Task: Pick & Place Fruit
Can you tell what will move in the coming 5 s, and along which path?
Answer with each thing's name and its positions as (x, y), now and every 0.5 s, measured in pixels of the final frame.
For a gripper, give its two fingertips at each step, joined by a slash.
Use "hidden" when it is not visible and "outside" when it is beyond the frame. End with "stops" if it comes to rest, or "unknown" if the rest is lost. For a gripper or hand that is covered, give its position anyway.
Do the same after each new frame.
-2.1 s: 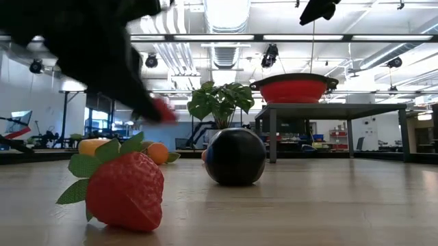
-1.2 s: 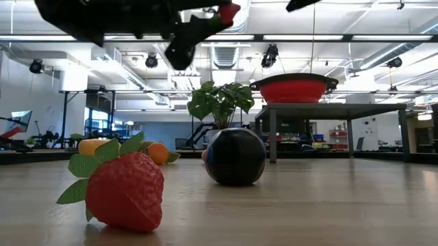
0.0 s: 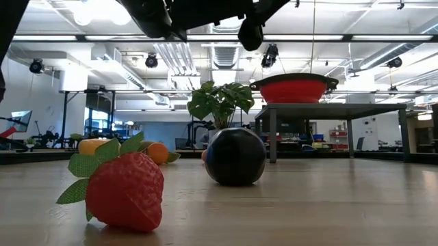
robot's left gripper: outside outside (297, 1)/outside (292, 23)/outside (296, 22)/outside (289, 44)/(298, 24) (288, 47)/(297, 27) (288, 47)/(298, 26) (288, 48)/(297, 27) (287, 51)/(296, 31) (279, 65)/(287, 47)
robot's right gripper: outside outside outside outside (291, 24)/(292, 27) (290, 74)/(293, 76) (290, 92)/(293, 93) (290, 96)/(293, 97) (290, 95)/(294, 97) (291, 72)/(294, 74) (297, 34)/(299, 38)

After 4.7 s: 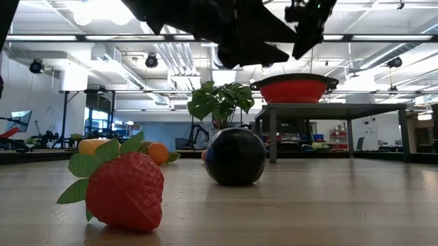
small orange with leaves: (157, 153) (157, 153) (157, 153) (157, 153) (157, 153) (157, 153) (162, 145) (192, 99) (222, 53) hidden hidden
robot's left gripper: (284, 57)/(293, 38) (261, 70)/(269, 53) (186, 99)/(193, 101) (162, 122)/(172, 124) (150, 139)/(163, 141) (153, 154)/(165, 157) (154, 155)/(161, 157) (181, 143)/(187, 142) (242, 68)/(245, 55) (238, 10)/outside outside
robot's right gripper: (293, 57)/(296, 60) (302, 20)/(302, 27) (307, 17)/(306, 24) (306, 19)/(305, 26) (306, 19)/(305, 26) (306, 20)/(305, 26) (306, 20)/(305, 26) (307, 21)/(305, 28) (314, 28)/(308, 35) (290, 25)/(281, 33) (267, 13)/(261, 18)

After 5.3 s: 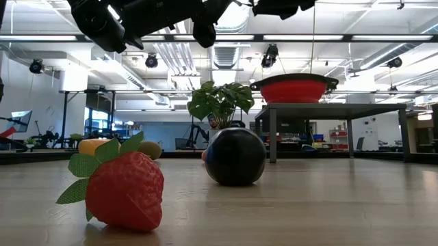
robot's left gripper: outside outside outside outside (253, 1)/outside (253, 8)/outside (254, 11)/outside stops
robot's right gripper: (258, 5)/(253, 11) (253, 2)/(251, 5) (252, 4)/(252, 5) (252, 5)/(252, 5) (278, 5)/(278, 5) (299, 44)/(299, 44) (297, 71)/(297, 71) (297, 78)/(297, 78) (302, 86)/(302, 86) (303, 89)/(304, 89) (304, 80)/(305, 79)

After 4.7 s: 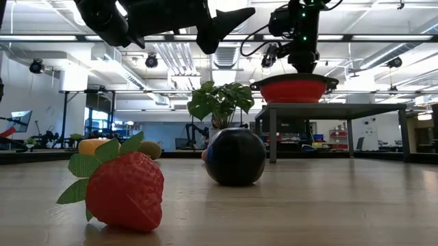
red strawberry with green leaves: (120, 187) (120, 187) (120, 187) (120, 187) (120, 187) (120, 187) (120, 187) (120, 187) (120, 187) (119, 187) (132, 184)
robot's left gripper: (254, 11)/outside (254, 17)/outside (255, 32)/(257, 1) (247, 71)/(245, 47) (213, 104)/(205, 81) (162, 60)/(109, 17) (157, 104)/(71, 64) (155, 164)/(58, 166) (141, 154)/(62, 154) (140, 143)/(102, 140) (131, 146)/(106, 145)
robot's right gripper: (303, 88)/(303, 87) (305, 69)/(307, 69) (302, 36)/(304, 37) (324, 31)/(323, 33) (326, 41)/(325, 42) (314, 38)/(313, 40) stops

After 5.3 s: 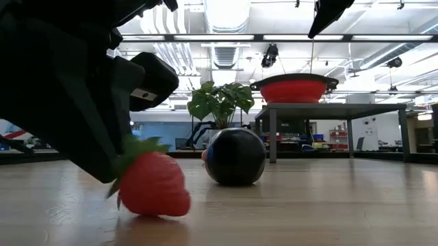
red strawberry with green leaves: (151, 180) (183, 150) (240, 90) (298, 29) (299, 21) (299, 16) (299, 14) (300, 13) (299, 12) hidden hidden
robot's left gripper: (132, 148)/(124, 148) (156, 124)/(155, 124) (242, 49)/(242, 49) (279, 33)/(279, 33) (278, 38)/(278, 38) (283, 20)/(284, 19) (284, 19)/(284, 19) (282, 23)/(286, 17) (280, 29)/(289, 11) (279, 31)/(289, 12) (279, 33)/(288, 14)
robot's right gripper: (310, 37)/(310, 38) (311, 36)/(310, 38) (305, 21)/(300, 28) (316, 15)/(305, 26) (312, 18)/(298, 32) (296, 17)/(285, 28) (293, 20)/(288, 26) (293, 19)/(288, 25) (291, 14)/(290, 18) (289, 52)/(292, 55) (293, 85)/(296, 87)

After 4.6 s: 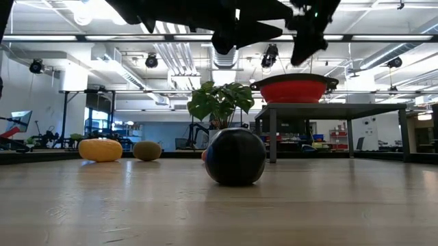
robot's left gripper: (279, 32)/(288, 13) (279, 33)/(288, 14) (279, 33)/(288, 14) (278, 36)/(287, 18) (255, 80)/(264, 75) (223, 119)/(227, 121) (216, 138)/(218, 140) (213, 144)/(214, 147) (214, 152)/(215, 155) (216, 153)/(217, 155) (217, 150)/(218, 151)
robot's right gripper: (291, 63)/(295, 65) (293, 88)/(296, 89) (293, 91)/(297, 92) (294, 75)/(299, 77) (305, 39)/(306, 43) (308, 24)/(308, 30) stops

